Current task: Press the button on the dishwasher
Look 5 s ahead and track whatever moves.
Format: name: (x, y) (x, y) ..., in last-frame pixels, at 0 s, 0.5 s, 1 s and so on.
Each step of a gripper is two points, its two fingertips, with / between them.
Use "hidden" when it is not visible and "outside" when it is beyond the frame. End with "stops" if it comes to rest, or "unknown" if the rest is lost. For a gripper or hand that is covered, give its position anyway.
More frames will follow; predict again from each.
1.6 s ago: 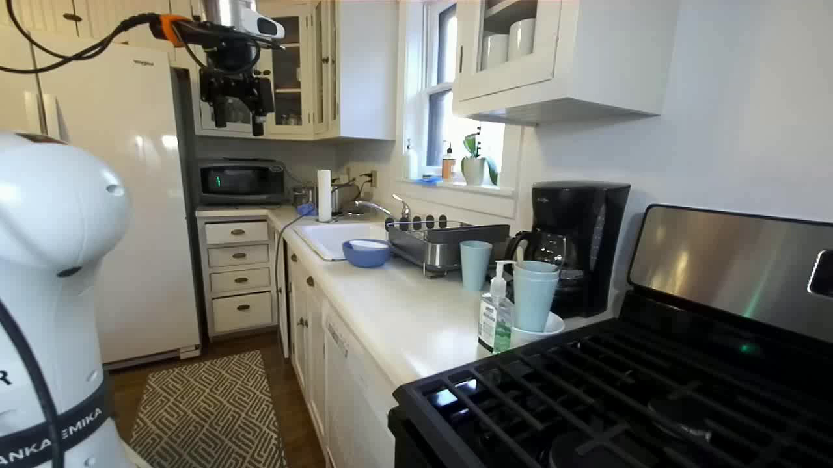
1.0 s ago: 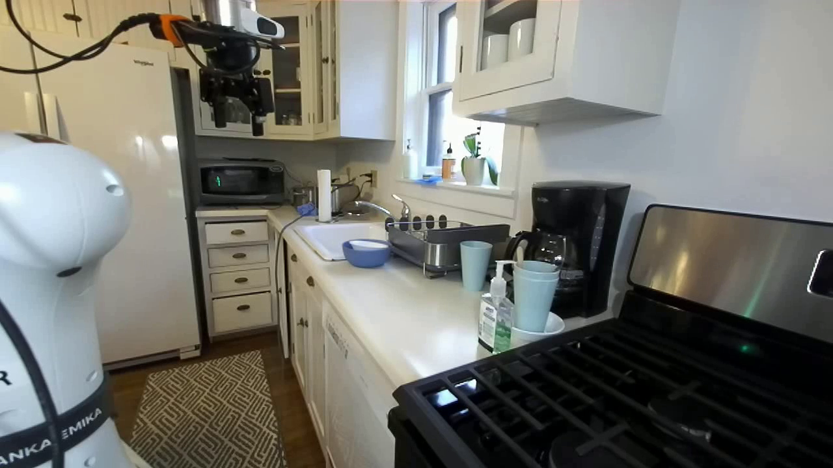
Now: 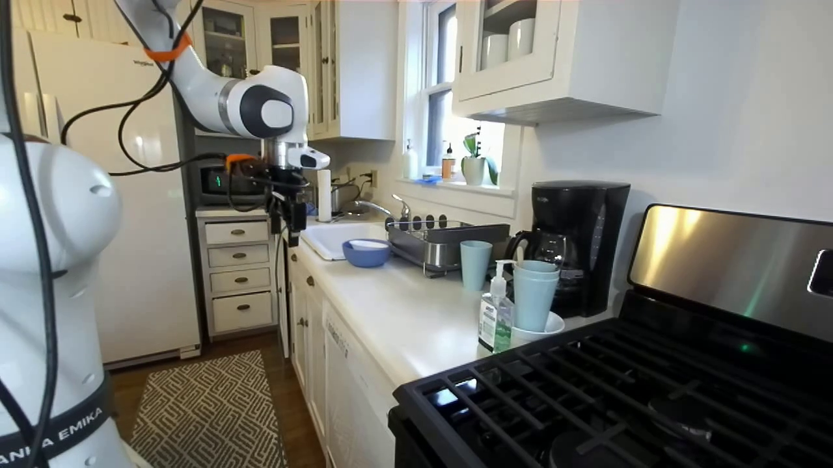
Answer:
gripper: (294, 244)/(278, 232) (283, 282)/(277, 275) (274, 309)/(274, 309) (275, 322)/(275, 321) (274, 323)/(274, 322) (291, 336)/(291, 336) (309, 344)/(309, 344) (322, 348)/(322, 348) (325, 351)/(325, 350) (330, 350)/(330, 350) (335, 353)/(335, 353)

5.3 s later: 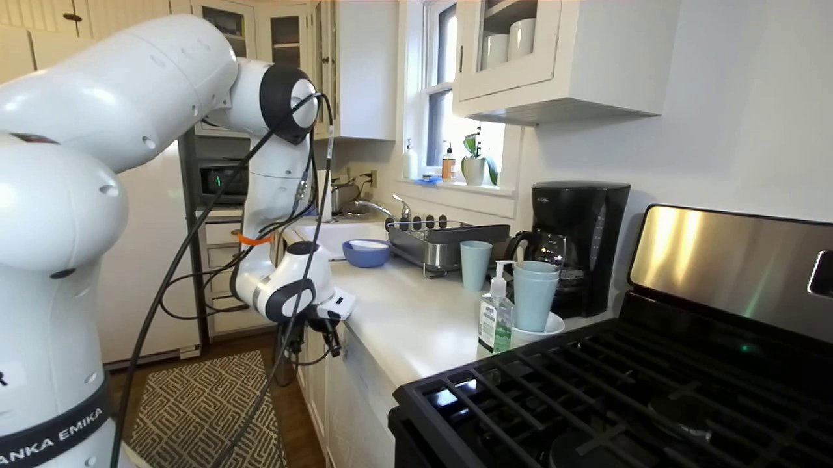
gripper: (335, 353)/(335, 353) (338, 352)/(338, 352) (339, 351)/(339, 351) (340, 351)/(340, 351) (341, 349)/(341, 349) (342, 348)/(342, 348) (333, 353)/(333, 353) (314, 336)/(313, 336) (278, 319)/(278, 318) (305, 276)/(305, 276) (318, 226)/(311, 222)

